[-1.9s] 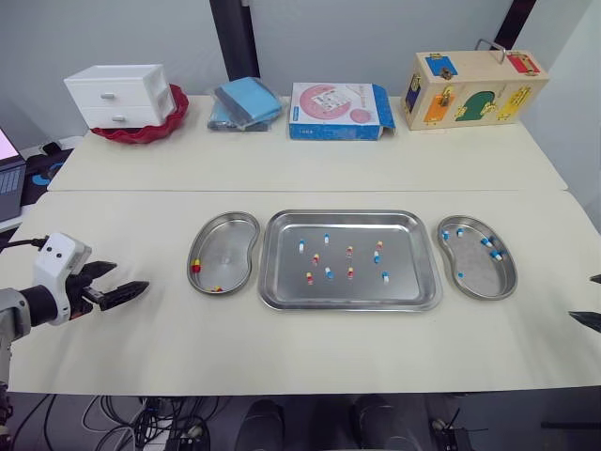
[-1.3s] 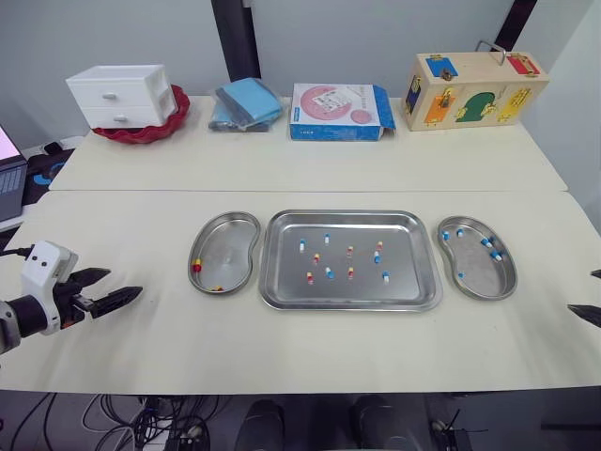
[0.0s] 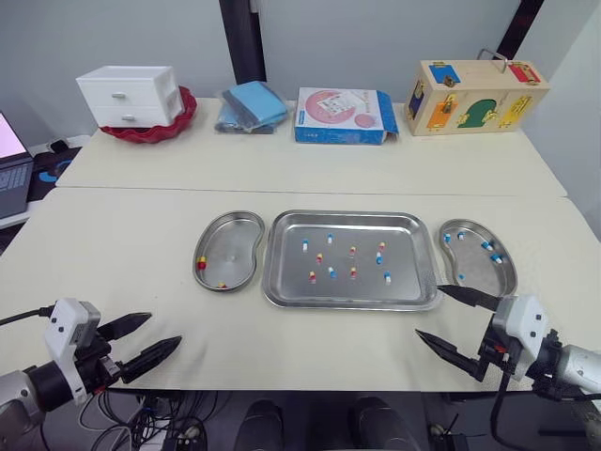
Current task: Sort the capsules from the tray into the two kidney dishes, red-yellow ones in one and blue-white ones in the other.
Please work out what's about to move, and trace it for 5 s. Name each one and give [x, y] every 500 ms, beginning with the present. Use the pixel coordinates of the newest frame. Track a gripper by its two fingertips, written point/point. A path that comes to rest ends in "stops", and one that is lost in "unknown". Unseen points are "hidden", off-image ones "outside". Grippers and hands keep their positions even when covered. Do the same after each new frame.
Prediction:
red-yellow capsule: [312, 276] [313, 276] [315, 276] [316, 276] [317, 275] [318, 275] hidden [220, 235] hidden hidden [223, 254]
left gripper: [152, 314]/[182, 336] [207, 297]/[229, 319] [262, 280]/[275, 301] [316, 263]/[321, 283] [318, 266]/[322, 281] [320, 269]/[323, 280] [282, 248]/[286, 256] [235, 229]/[245, 242] [220, 224]/[240, 247] [201, 226]/[226, 254] [156, 285]/[189, 305]
right gripper: [437, 287]/[415, 329] [428, 288]/[407, 331] [419, 289]/[399, 333] [410, 290]/[391, 335] [408, 291]/[389, 336] [406, 292]/[387, 338] [398, 288]/[383, 337] [374, 282]/[362, 334] [364, 280]/[350, 331] [375, 280]/[359, 328] [485, 303]/[464, 344]

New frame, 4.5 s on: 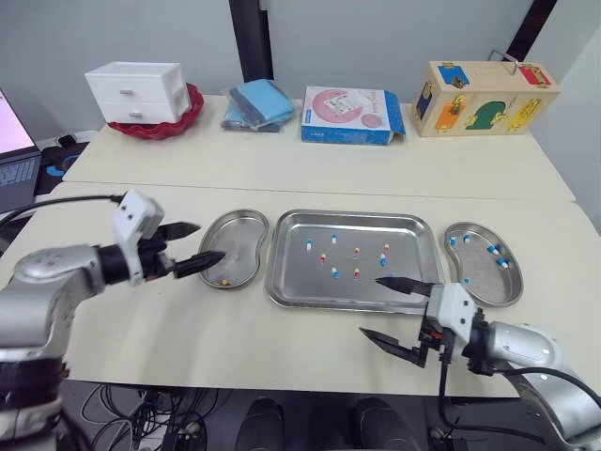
left gripper: [201, 226]/[226, 254] [156, 285]/[189, 305] [140, 309]/[176, 325] [167, 307]/[198, 330] [239, 292]/[266, 325] [245, 288]/[272, 321] [250, 283]/[278, 316] [256, 278]/[284, 312] [257, 275]/[285, 309] [251, 274]/[280, 309] [261, 272]/[285, 314]
right gripper: [375, 280]/[359, 328] [485, 303]/[464, 344] [540, 310]/[516, 345] [541, 310]/[518, 346] [523, 324]/[504, 366] [464, 301]/[447, 334] [406, 278]/[390, 302] [347, 254]/[333, 269] [310, 241]/[299, 249] [306, 243]/[300, 247] [344, 243]/[341, 247]

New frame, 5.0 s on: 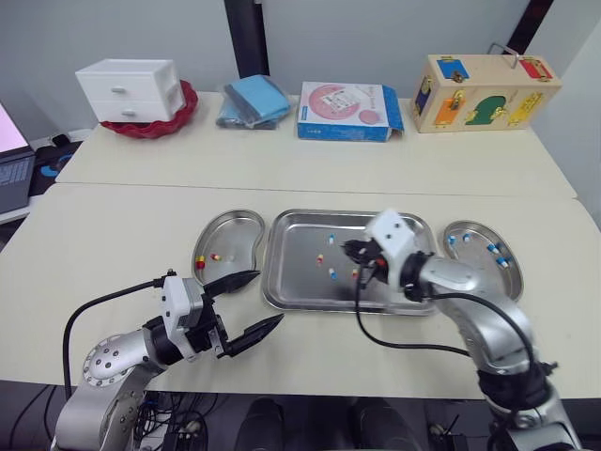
blue-white capsule: hidden hidden [487, 276] [492, 283] [494, 287] [495, 288] [499, 291] stops
left gripper: [261, 272]/[285, 314] [274, 286]/[293, 335] [278, 280]/[298, 329] [225, 284]/[252, 321] [154, 306]/[190, 330] [135, 323]/[172, 342] [219, 266]/[247, 299] [286, 241]/[310, 266] [308, 239]/[329, 255] [314, 242]/[332, 255] [317, 243]/[327, 252]
right gripper: [344, 243]/[341, 247] [456, 244]/[454, 248] [507, 248]/[493, 253] [487, 274]/[464, 298] [474, 301]/[449, 338] [463, 306]/[440, 345] [438, 297]/[418, 340] [428, 297]/[406, 340] [424, 299]/[401, 340] [423, 297]/[398, 337] [426, 294]/[401, 334]

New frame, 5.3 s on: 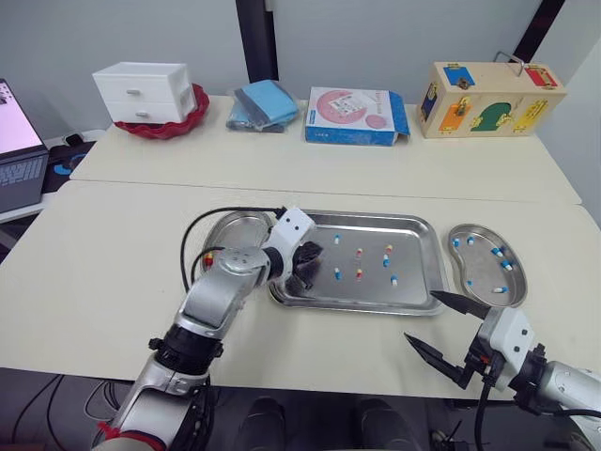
red-yellow capsule: hidden [228, 253] [226, 253] hidden hidden [223, 256] [222, 257] stops
left gripper: [318, 244]/[323, 249] [233, 226]/[237, 229] [227, 227]/[232, 230] [214, 220]/[241, 234] [202, 225]/[237, 245] [165, 272]/[199, 293] [171, 300]/[200, 327] [217, 298]/[238, 337] [248, 292]/[266, 336] [254, 290]/[272, 335] [256, 289]/[275, 335]
right gripper: [429, 292]/[404, 333] [389, 286]/[373, 335] [374, 281]/[359, 331] [372, 282]/[357, 331] [381, 283]/[364, 330] [462, 295]/[437, 333] [520, 314]/[491, 348] [532, 332]/[505, 369] [484, 337]/[461, 380] [403, 292]/[389, 324] [372, 276]/[362, 299]

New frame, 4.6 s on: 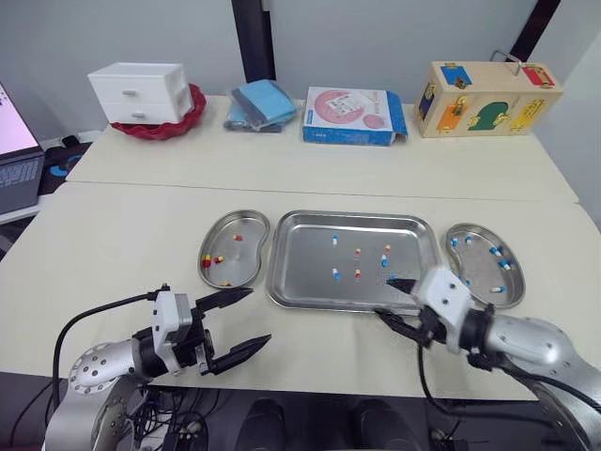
blue-white capsule: [336, 274] hidden hidden hidden hidden hidden [470, 275] stops
left gripper: [254, 289]/[272, 335] [257, 289]/[275, 335] [260, 288]/[279, 335] [264, 288]/[282, 335] [272, 285]/[288, 335] [280, 283]/[294, 336] [278, 278]/[294, 329] [183, 300]/[212, 328] [151, 320]/[183, 345] [229, 293]/[256, 329] [260, 280]/[284, 319]
right gripper: [386, 281]/[374, 310] [369, 275]/[360, 296] [352, 269]/[346, 281] [335, 263]/[332, 267] [396, 262]/[388, 265] [457, 261]/[445, 263] [503, 260]/[472, 273] [489, 299]/[458, 330] [489, 310]/[461, 344] [489, 333]/[465, 372] [458, 333]/[435, 377]

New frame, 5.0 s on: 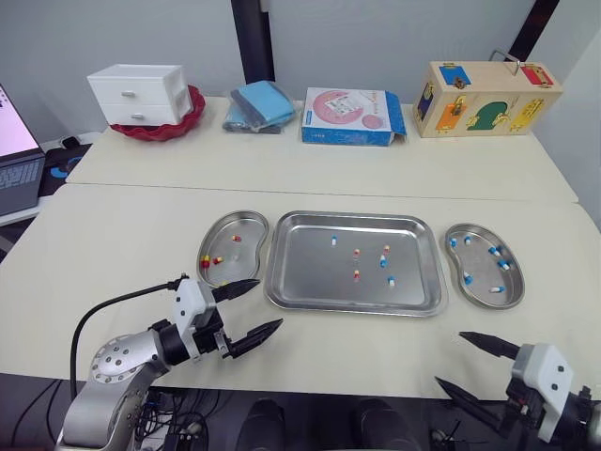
blue-white capsule: [468, 278] hidden hidden [466, 276] [464, 275] [465, 275] [464, 275] [474, 279] hidden [487, 285] [488, 285]
blue-white capsule: [334, 241] [335, 241] hidden hidden [330, 241] hidden hidden hidden [501, 261] stops
left gripper: [260, 280]/[284, 319] [263, 281]/[285, 319] [264, 279]/[286, 317] [265, 277]/[288, 316] [265, 278]/[288, 316] [269, 280]/[290, 322] [276, 280]/[292, 329] [279, 277]/[295, 329] [262, 269]/[283, 313] [185, 290]/[215, 318] [136, 312]/[170, 335]
right gripper: [458, 333]/[435, 377] [408, 268]/[378, 300] [370, 250]/[349, 270] [339, 235]/[324, 246] [331, 237]/[321, 244] [333, 240]/[328, 245] [422, 245]/[419, 248] [491, 246]/[478, 248] [509, 251]/[476, 263] [508, 287]/[476, 313] [504, 312]/[479, 345]

